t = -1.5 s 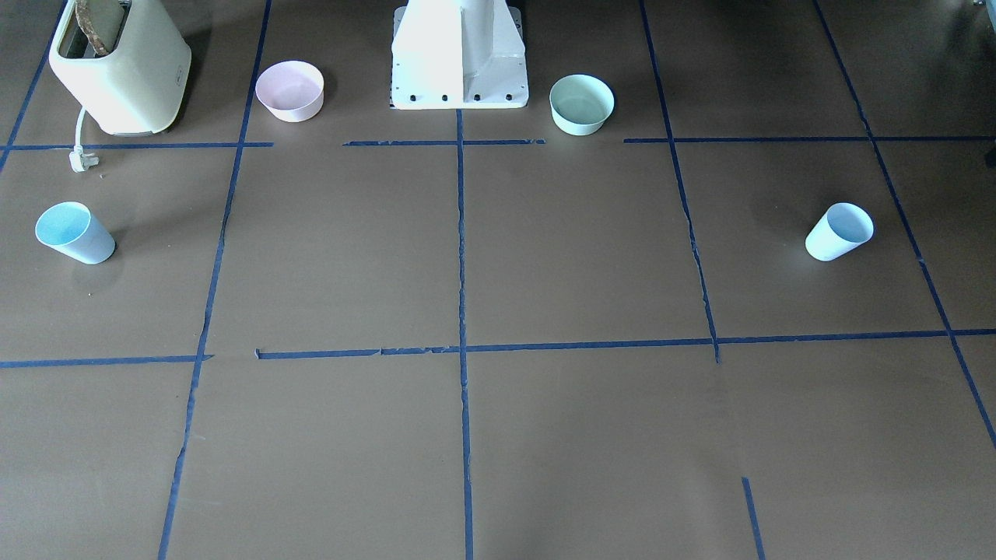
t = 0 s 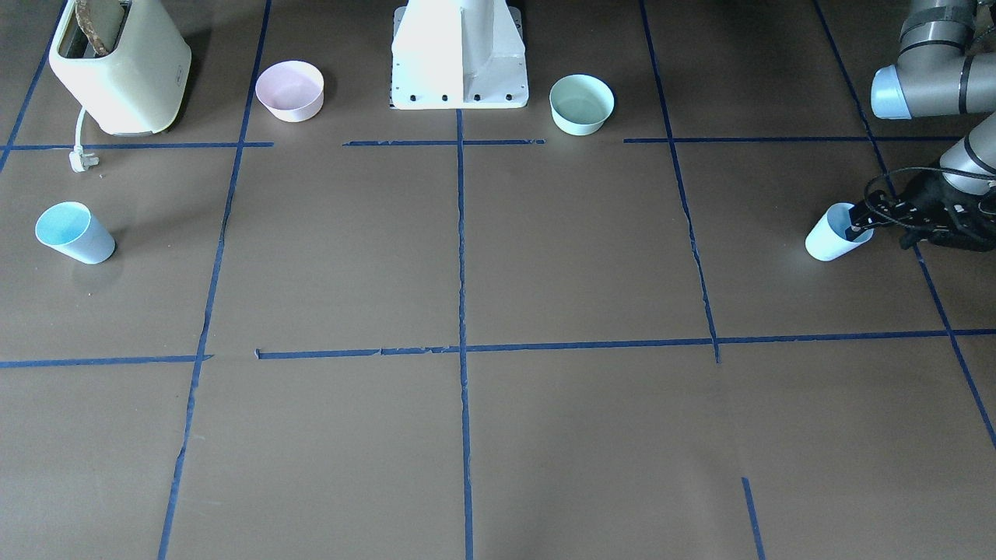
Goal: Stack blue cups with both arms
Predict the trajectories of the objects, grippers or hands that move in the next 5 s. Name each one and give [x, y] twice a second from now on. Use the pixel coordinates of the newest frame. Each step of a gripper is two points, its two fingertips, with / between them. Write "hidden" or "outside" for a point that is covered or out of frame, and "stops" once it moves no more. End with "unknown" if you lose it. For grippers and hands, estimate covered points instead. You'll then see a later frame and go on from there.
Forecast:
light blue cup: [839, 232] [839, 232] [828, 235] [815, 239] [617, 251] [492, 248] [463, 248] stops
robot's left gripper: [896, 249]/[846, 242] [875, 249]/[838, 245] [851, 249]/[849, 248] [810, 259]/[808, 259] [644, 271]/[642, 271] [489, 259]/[487, 259] [487, 260]/[467, 260] [526, 253]/[468, 251] [686, 232]/[624, 221] [965, 214]/[895, 197] outside

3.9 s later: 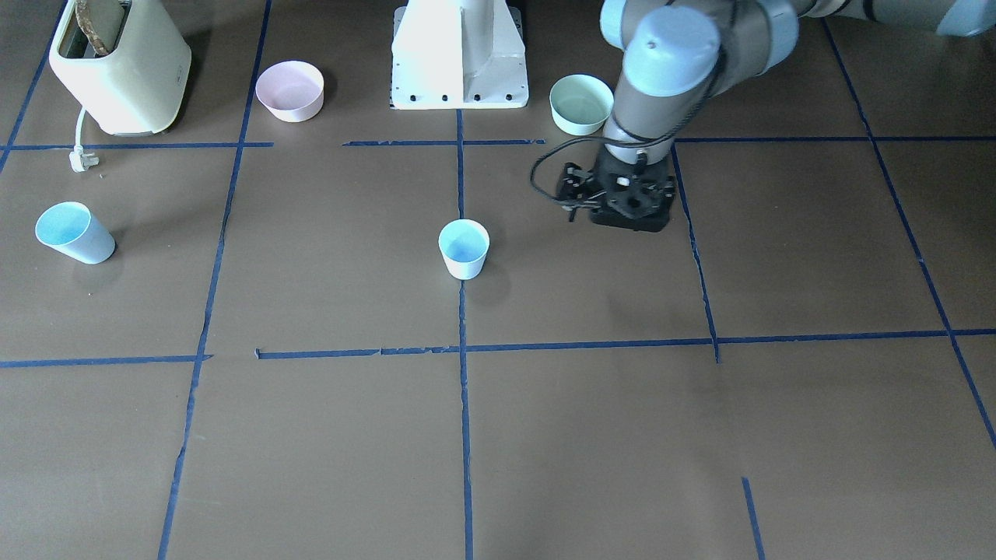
light blue cup: [75, 232] [75, 232] [75, 232] [75, 232] [75, 232] [75, 232] [75, 232] [90, 229] [108, 226] [240, 219] [382, 212]
robot's left gripper: [638, 233]/[577, 225] [913, 225]/[845, 207] outside outside stops
robot's right gripper: outside outside outside outside outside [22, 256]/outside [38, 265]/outside [33, 266]/[27, 267] [87, 267]/[85, 267] [275, 265]/[272, 265] [396, 227]/[394, 227]

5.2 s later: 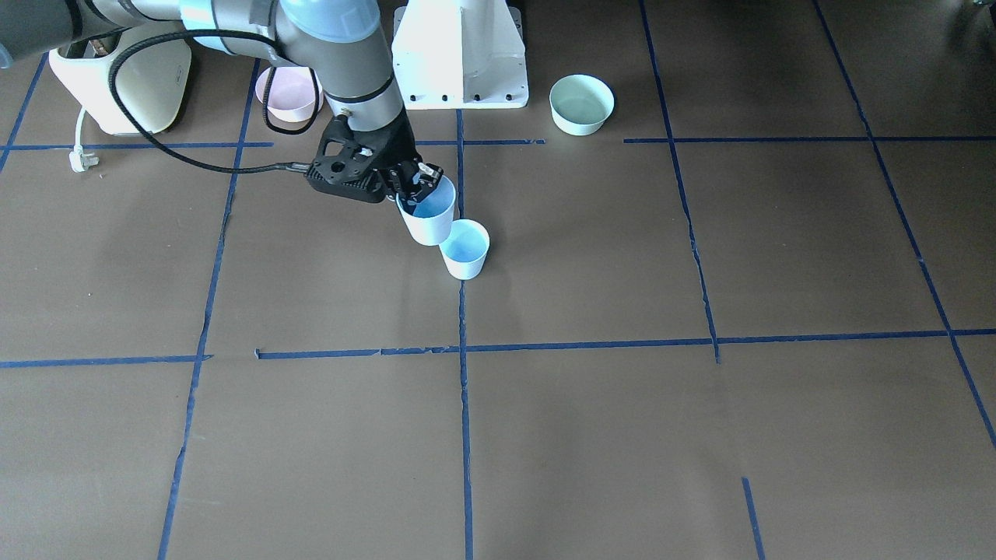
light blue cup: [426, 210] [449, 216] [464, 222] [464, 230] [464, 238] stops
robot's right gripper: [418, 228]/[415, 227] [440, 234]/[438, 233] [453, 233]/[427, 228] [447, 242]/[386, 233] [257, 272]/[185, 277] outside outside outside outside stops

